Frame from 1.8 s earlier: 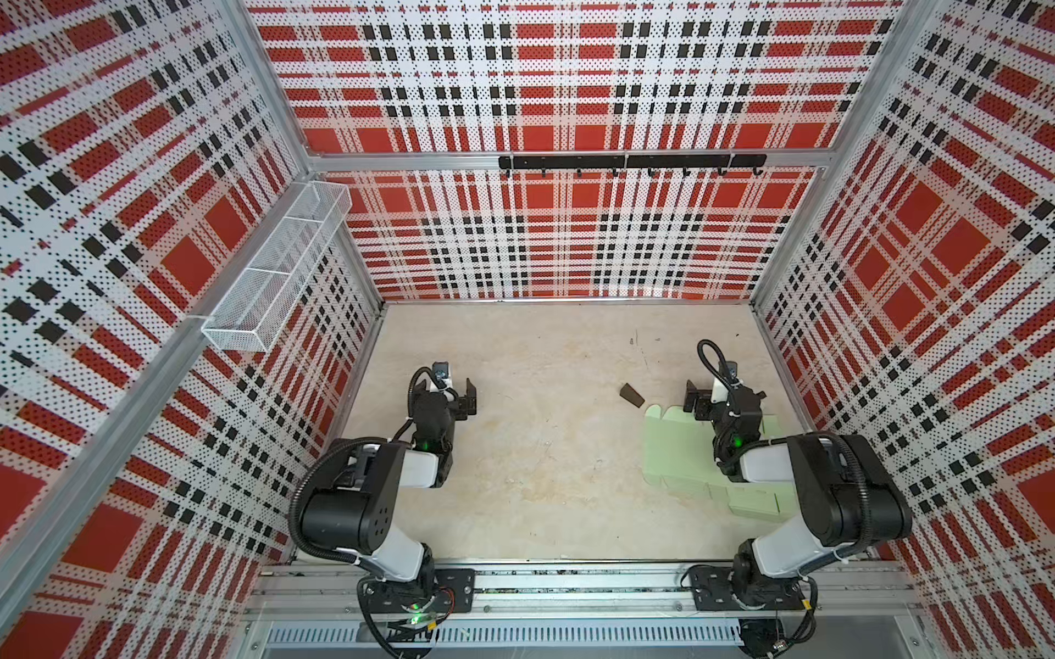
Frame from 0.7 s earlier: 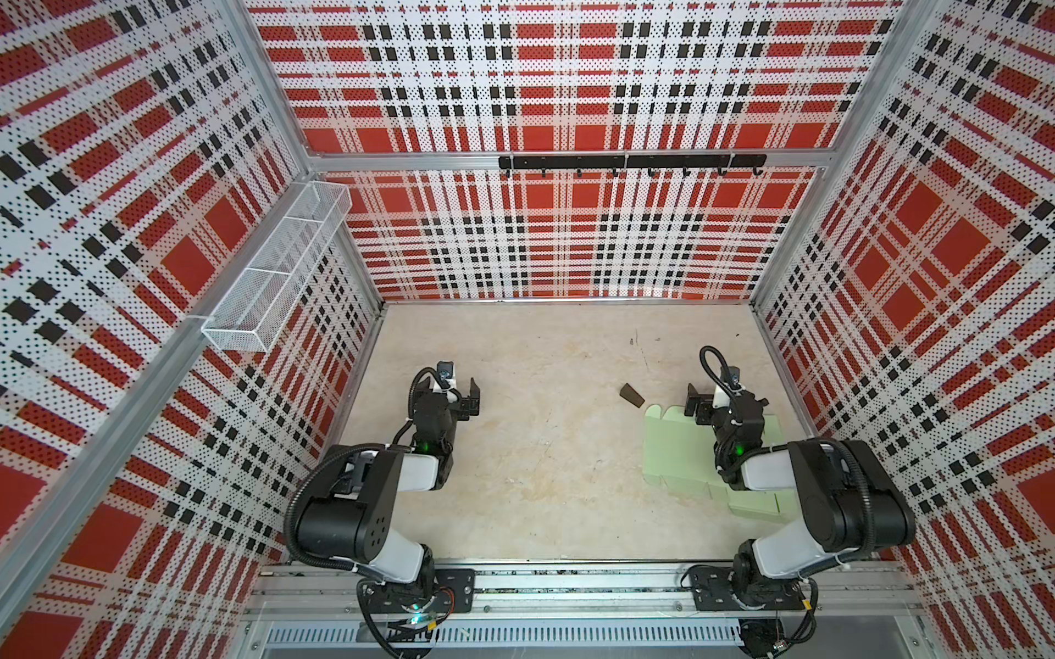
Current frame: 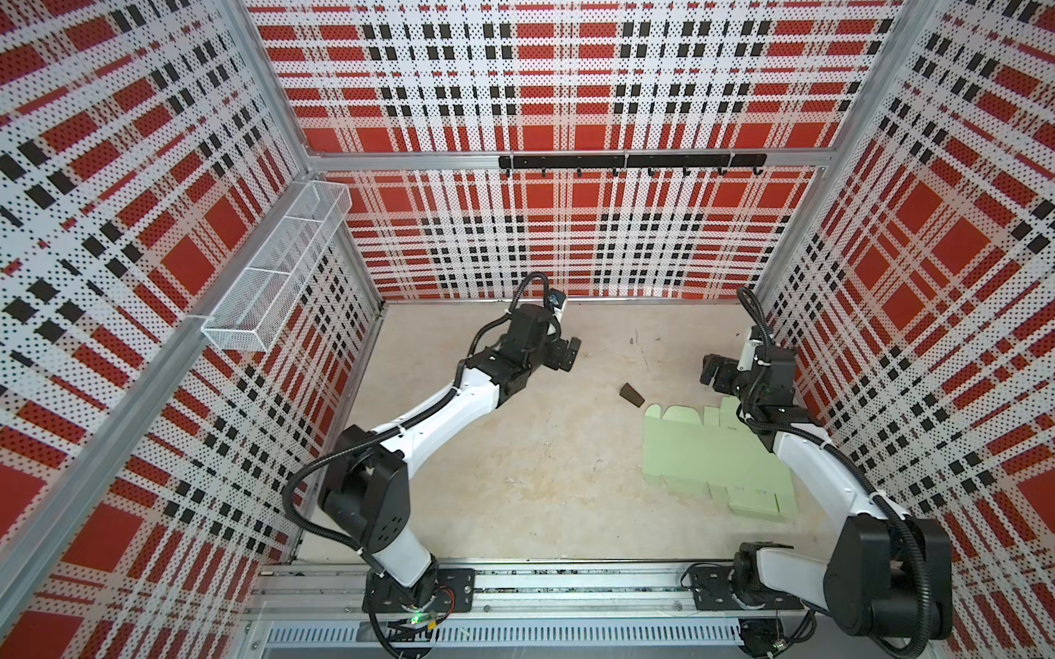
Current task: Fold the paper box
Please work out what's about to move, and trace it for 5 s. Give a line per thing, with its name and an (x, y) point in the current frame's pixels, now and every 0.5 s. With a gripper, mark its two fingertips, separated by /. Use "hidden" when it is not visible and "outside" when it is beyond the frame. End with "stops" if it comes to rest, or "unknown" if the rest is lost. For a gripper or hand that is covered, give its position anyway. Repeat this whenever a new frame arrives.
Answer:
light green paper box: (719, 456) (719, 456) (719, 456) (718, 456) (712, 454) (691, 444) (677, 443) (673, 444) (673, 445) (662, 438) (634, 424)
robot's left gripper: (534, 323)/(572, 339) (576, 378)/(610, 397) (576, 376)/(611, 396) (571, 377)/(606, 396) (576, 374)/(611, 394) (580, 371)/(615, 393) (617, 367)/(646, 394) (634, 371)/(656, 388) (643, 382)/(655, 391) (655, 393)/(656, 393) (625, 358)/(625, 358)
robot's right gripper: (706, 358)/(746, 367) (764, 405)/(798, 434) (763, 430)/(796, 461) (774, 444)/(806, 479) (764, 442)/(785, 469) (739, 431)/(757, 452) (701, 400)/(721, 414) (693, 395)/(714, 406) (694, 396)/(716, 407) (701, 394)/(726, 406) (700, 353)/(729, 358)

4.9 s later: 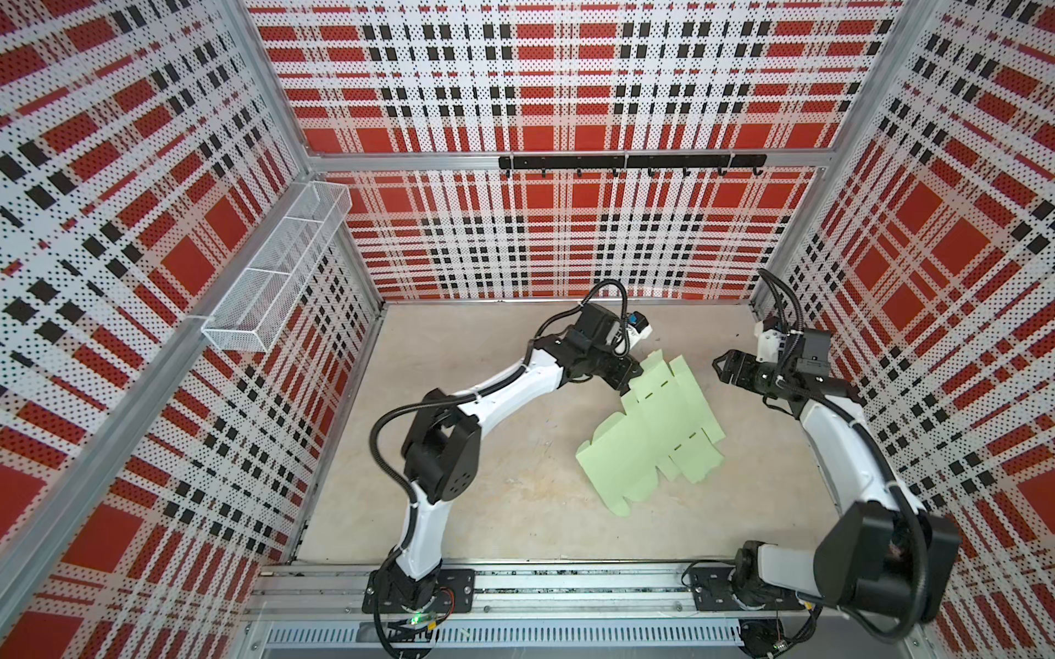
light green paper box: (653, 432) (581, 404) (548, 394) (552, 396) (560, 391) (562, 403) (566, 411) (562, 402) (554, 390) stops
robot's left gripper: (641, 372)/(642, 372) (548, 338)/(548, 338) (537, 343)/(537, 344) (534, 342)/(539, 349) (512, 326)/(528, 343) (525, 336)/(541, 356) (527, 349)/(542, 365) (534, 361)/(534, 361) (516, 350)/(516, 350) stops
robot's right gripper: (713, 365)/(741, 375) (636, 357)/(653, 348) (591, 364)/(596, 353) (586, 360)/(586, 360) (590, 351)/(590, 351) (585, 350)/(585, 350) (572, 361)/(572, 361) (569, 360)/(569, 359) (575, 353)/(587, 330) (587, 320)/(602, 329) (574, 311)/(578, 330)

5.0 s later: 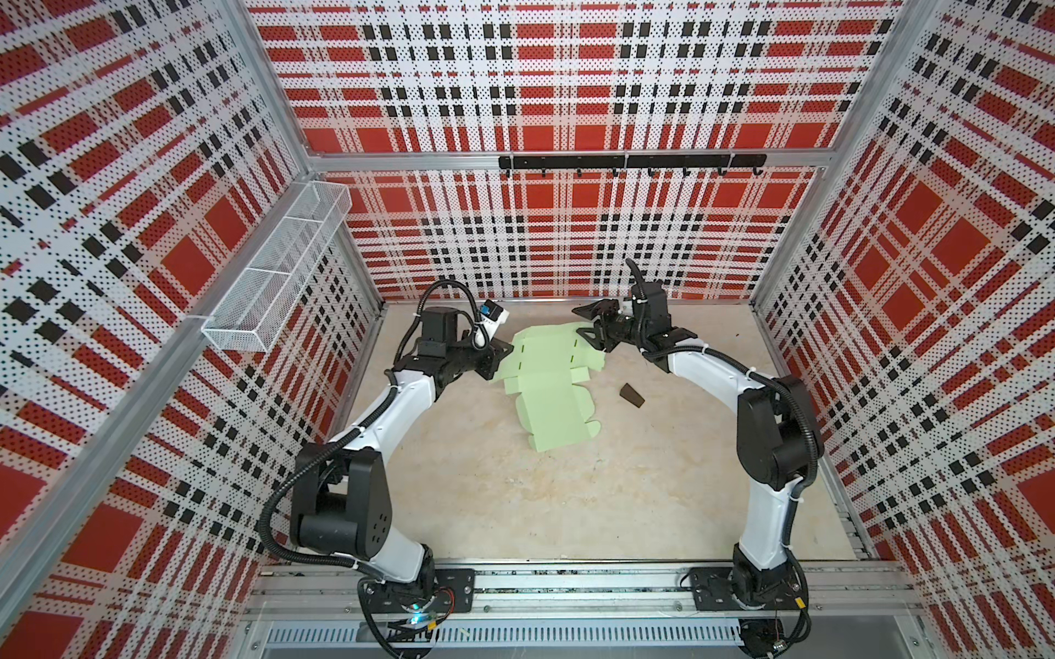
light green paper box: (552, 382) (553, 383) (564, 383) (570, 386) (571, 394) (573, 402) (574, 407) stops
robot's left gripper: (512, 348)/(512, 348) (514, 349)/(514, 349) (505, 346)/(519, 356) (497, 333)/(514, 349) (517, 358)/(530, 381) (526, 372)/(533, 397) (531, 384)/(536, 411) (535, 391)/(539, 422) (524, 394)/(529, 422) (523, 393)/(527, 416) (541, 391)/(545, 408)
robot's right gripper: (573, 311)/(577, 329) (568, 323)/(570, 333) (571, 329)/(571, 329) (570, 331)/(570, 331) (564, 342)/(564, 342) (551, 358)/(551, 358) (550, 365)/(550, 365) (551, 366)/(551, 366) (556, 359)/(556, 359) (554, 364)/(554, 364) (552, 367)/(552, 367)

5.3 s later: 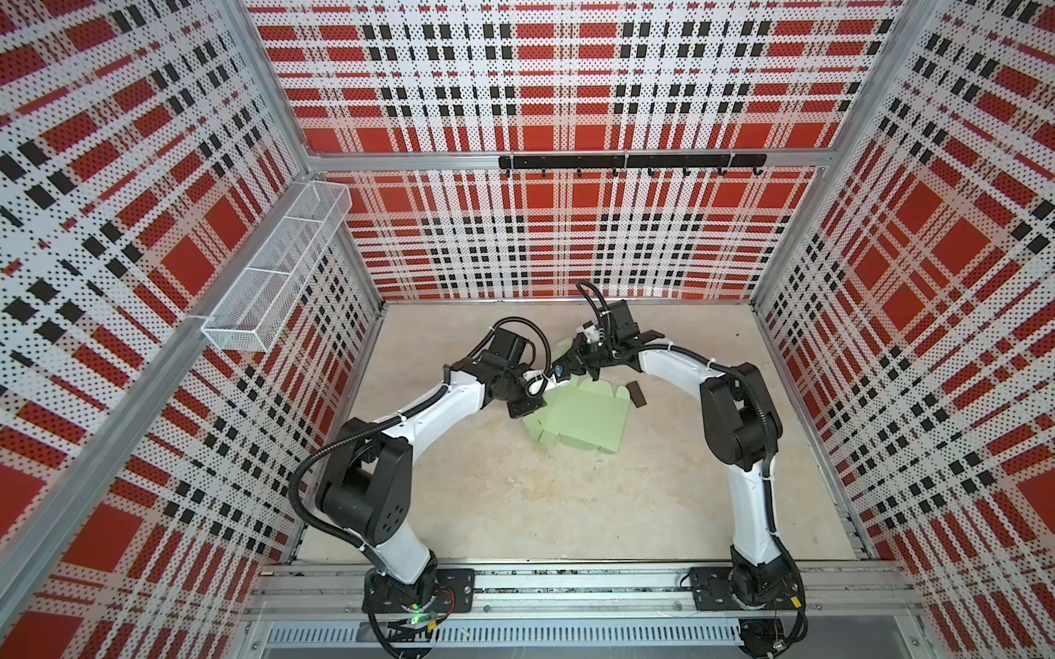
robot's left gripper: (541, 391)/(544, 405) (539, 389)/(542, 401) (539, 386)/(542, 402) (540, 381)/(546, 402) (534, 356)/(559, 378) (530, 380)/(554, 390) (536, 390)/(552, 395) (538, 387)/(547, 390) (538, 387)/(543, 389) (537, 390)/(538, 390) (534, 391)/(534, 391)
robot's right gripper: (552, 366)/(552, 366) (552, 365)/(552, 365) (553, 364)/(553, 364) (554, 366)/(554, 366) (555, 365)/(555, 365) (554, 363)/(554, 363) (554, 363)/(554, 363) (555, 345)/(563, 357) (566, 387)/(576, 384) (554, 442)/(566, 425) (555, 461)/(567, 439)

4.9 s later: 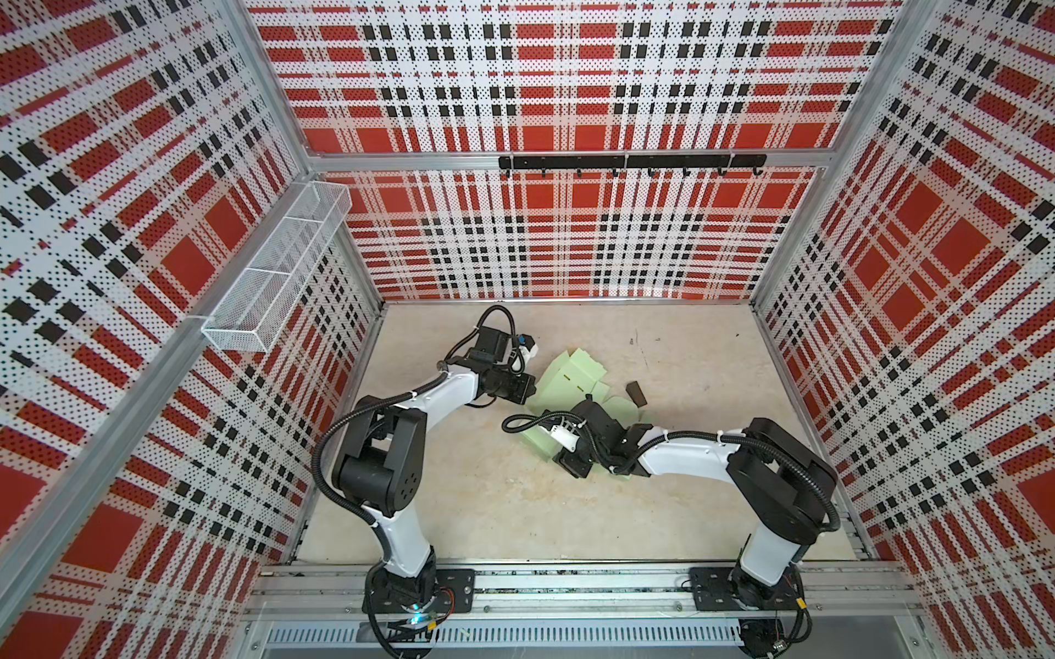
light green paper box: (585, 418) (587, 418) (582, 418) (583, 417) (584, 415) (583, 413) (579, 412) (568, 410) (556, 410) (554, 415) (554, 421)
robot's left gripper: (534, 391)/(534, 391) (535, 391)/(535, 391) (535, 391)/(535, 391) (536, 391)/(536, 391) (536, 389)/(536, 389) (536, 388)/(536, 388) (536, 385)/(536, 385) (527, 373)/(527, 373) stops
robot's right gripper: (555, 460)/(566, 439) (559, 458)/(571, 436) (563, 441)/(575, 423) (571, 433)/(584, 417) (569, 434)/(582, 418) (570, 426)/(584, 411) (570, 423)/(587, 408) (603, 370)/(640, 369) (576, 341)/(599, 362) (548, 344)/(558, 365) (542, 344)/(549, 364)

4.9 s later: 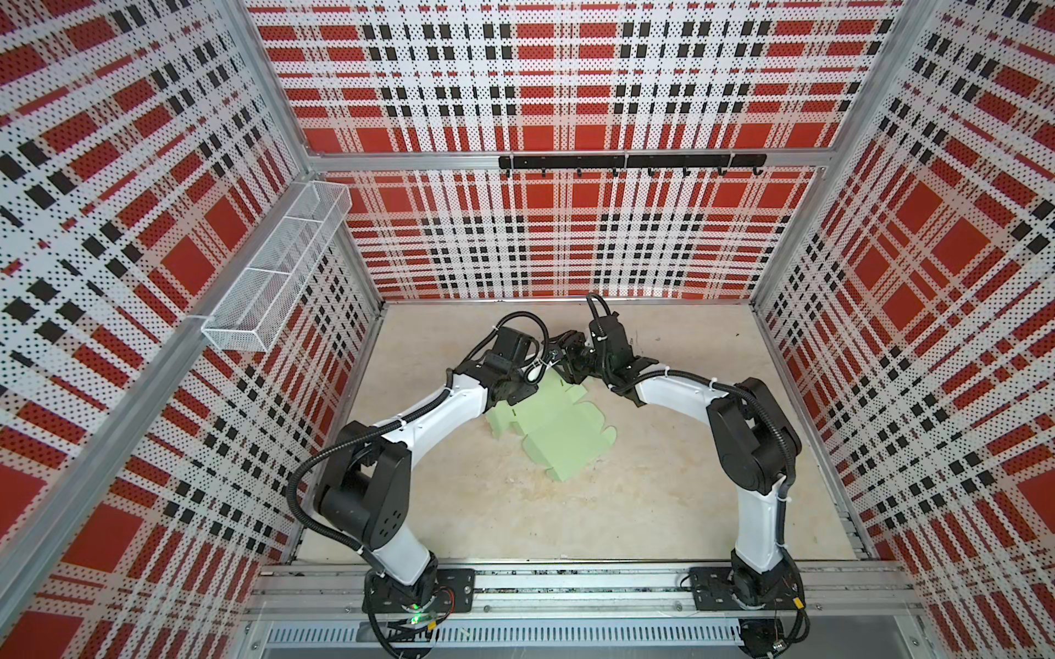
light green paper box: (554, 420) (555, 423) (554, 424) (555, 419) (562, 409) (568, 404) (573, 402) stops
robot's left gripper: (525, 375)/(525, 375) (526, 376)/(526, 376) (526, 376)/(526, 377) (517, 348)/(529, 364) (488, 377)/(504, 395) (499, 399)/(508, 423) (519, 409)/(521, 425) (528, 410)/(535, 426) (526, 404)/(536, 421) (527, 400)/(537, 414) (530, 395)/(543, 406)
robot's right gripper: (542, 343)/(549, 363) (541, 353)/(545, 365) (543, 362)/(545, 366) (546, 368)/(546, 368) (553, 363)/(553, 363) stops

